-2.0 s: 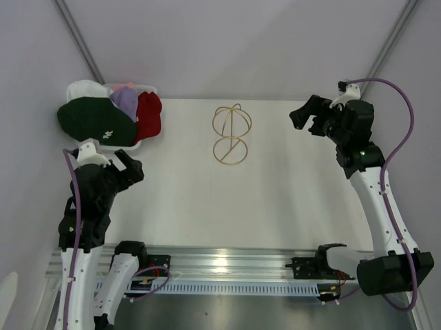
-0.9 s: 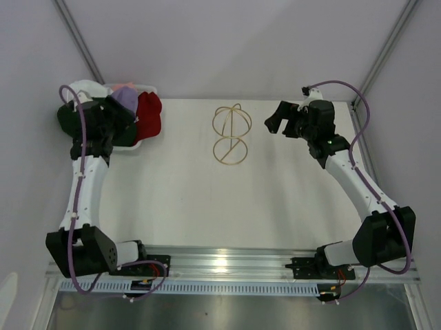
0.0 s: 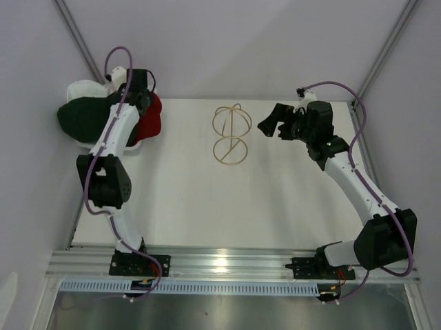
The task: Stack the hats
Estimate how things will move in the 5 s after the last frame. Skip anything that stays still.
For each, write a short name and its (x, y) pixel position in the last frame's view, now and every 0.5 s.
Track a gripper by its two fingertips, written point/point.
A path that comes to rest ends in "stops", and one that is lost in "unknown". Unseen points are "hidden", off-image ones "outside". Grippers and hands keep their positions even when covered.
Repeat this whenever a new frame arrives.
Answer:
dark green cap: (96, 121) (96, 121) (91, 124) (89, 127) (88, 129) (88, 129) (89, 127) (95, 110) (110, 94) (111, 85) (164, 81)
white cap: (93, 100) (93, 100) (94, 101) (94, 102) (94, 102) (95, 101) (96, 99) (106, 93) (112, 94) (107, 118) (111, 121)
red cap: (147, 116) (147, 116) (147, 116) (147, 116) (147, 116) (147, 116) (150, 115) (154, 114) (158, 111) stops
lavender cap: hidden (124, 104) (124, 104) (124, 104) (124, 104) (125, 103) (127, 100) hidden hidden (135, 99) (133, 100)
pink cap: (124, 92) (124, 92) (124, 92) (124, 92) (124, 92) (124, 92) (126, 90) (129, 88) stops
white plastic basket: (114, 118) (114, 118) (114, 118) (114, 118) (114, 118) (114, 117) (117, 117) (123, 116) (129, 115) stops
robot's left gripper: (125, 116)/(143, 103) (125, 129)/(142, 125) (126, 126)/(127, 126) (119, 126)/(130, 125) (116, 127)/(134, 121) (127, 141)/(136, 131) (120, 138)/(121, 137) (118, 129)/(118, 129) (125, 122)/(125, 122) (107, 113)/(107, 113) (156, 106)/(156, 106)
robot's right gripper: (259, 125)/(278, 127) (258, 129)/(277, 132) (257, 130)/(276, 132) (255, 132)/(274, 134) (254, 136)/(273, 138) (254, 140)/(273, 141) (253, 143)/(272, 144) (253, 143)/(272, 145) (275, 132)/(294, 139) (279, 135)/(297, 141) (276, 132)/(294, 139)

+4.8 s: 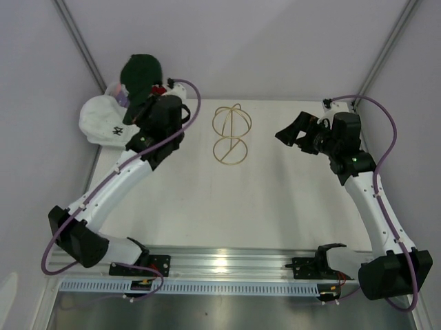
dark green cap: (141, 82) (202, 78) (223, 77) (243, 76) (243, 77) (232, 76) (225, 89) (228, 110) (234, 119) (237, 127) (239, 137)
gold wire hat stand: (232, 134) (232, 134) (232, 134) (232, 134) (232, 134) (232, 134) (232, 134) (236, 138) (240, 142) (240, 144) (240, 146)
robot's left gripper: (130, 108)/(130, 108) (180, 100)/(180, 100) (217, 87)/(217, 87) (222, 93)/(222, 93) (220, 97)/(220, 97) (199, 97)/(199, 97) (196, 111)/(196, 111) (200, 123)/(200, 123) (208, 134)/(208, 134) (215, 144)/(215, 144) (215, 157)/(215, 157)
robot's right gripper: (277, 134)/(295, 140) (276, 132)/(293, 139) (265, 129)/(285, 126) (258, 108)/(279, 106) (252, 87)/(275, 87) (264, 84)/(288, 85) (263, 96)/(285, 97) (262, 108)/(283, 111) (268, 116)/(289, 123) (275, 120)/(295, 129) (279, 120)/(299, 129)

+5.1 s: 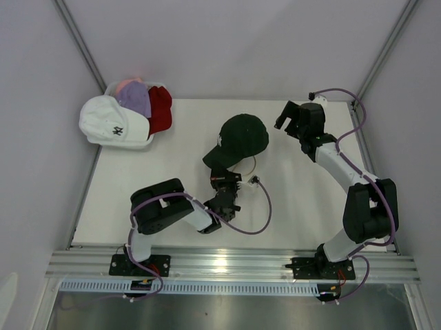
robot's left gripper: (216, 161)/(216, 161) (207, 150)/(214, 162) (204, 154)/(223, 164) (220, 131)/(247, 138) (158, 80)/(183, 85) (105, 90)/(142, 93) (198, 180)/(210, 168) (203, 176)/(203, 155) (212, 177)/(212, 155) (217, 181)/(217, 161) (222, 182)/(223, 163)
robot's right gripper: (278, 120)/(298, 129) (274, 122)/(294, 130) (272, 111)/(291, 120) (267, 116)/(286, 124) (272, 119)/(291, 127) (277, 119)/(298, 126) (274, 119)/(293, 126) (267, 123)/(286, 130) (270, 123)/(290, 131) (271, 123)/(291, 130) (269, 130)/(288, 138)

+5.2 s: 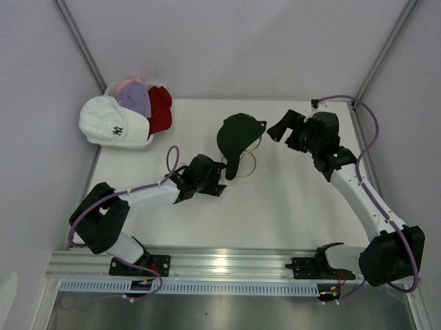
dark green cap: (239, 139) (239, 139) (239, 139) (239, 139) (240, 140) (244, 142) (249, 142) stops
gold wire hat stand: (240, 148) (240, 148) (240, 148) (240, 148) (240, 148) (244, 149) (248, 149) stops
robot's left gripper: (225, 184)/(227, 166) (209, 169)/(208, 150) (182, 167)/(187, 148) (177, 165)/(182, 146) (173, 165)/(178, 146) (175, 166)/(182, 147) (176, 160)/(185, 142) (176, 158)/(186, 141) (176, 158)/(186, 141) (178, 143)/(192, 129) (177, 141)/(193, 128)
robot's right gripper: (268, 131)/(287, 138) (264, 122)/(282, 130) (254, 131)/(264, 143) (246, 133)/(253, 141) (248, 138)/(248, 138) (251, 152)/(251, 152) (260, 153)/(260, 153) (248, 152)/(248, 152) (246, 156)/(246, 156) (244, 164)/(244, 164) (244, 144)/(249, 154)

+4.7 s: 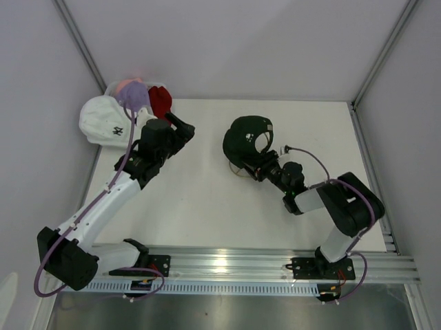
robot's left gripper: (178, 141)/(193, 127) (181, 135)/(198, 123) (185, 133)/(203, 123) (186, 133)/(204, 123) (187, 134)/(205, 124) (187, 134)/(205, 124) (187, 135)/(205, 125) (186, 135)/(204, 126) (186, 135)/(205, 127) (194, 132)/(216, 130) (238, 118)/(255, 124)
robot's right gripper: (240, 156)/(241, 161) (248, 153)/(258, 164) (279, 136)/(293, 151) (273, 143)/(288, 152) (272, 133)/(287, 143) (278, 143)/(278, 144) (281, 150)/(281, 150) (278, 162)/(278, 162) (274, 160)/(274, 160) stops

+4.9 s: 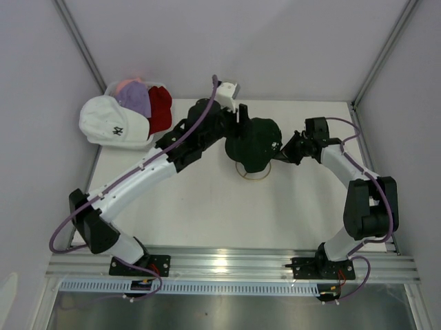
robot's left gripper: (236, 117)/(252, 123) (245, 135)/(262, 141) (247, 135)/(261, 139) (256, 131)/(266, 134) (255, 128)/(267, 131) (248, 123)/(264, 128) (224, 106)/(252, 111) (100, 120)/(127, 106) (115, 133)/(138, 120) (126, 127)/(148, 115) (130, 124)/(151, 117)
robot's right gripper: (274, 157)/(274, 157) (278, 152)/(278, 152) (278, 157)/(278, 157) (274, 163)/(274, 163) (266, 169)/(268, 171) (280, 138)/(294, 149) (288, 132)/(306, 144) (289, 97)/(308, 104) (255, 106)/(272, 108) (205, 99)/(220, 96) (198, 112)/(216, 111)

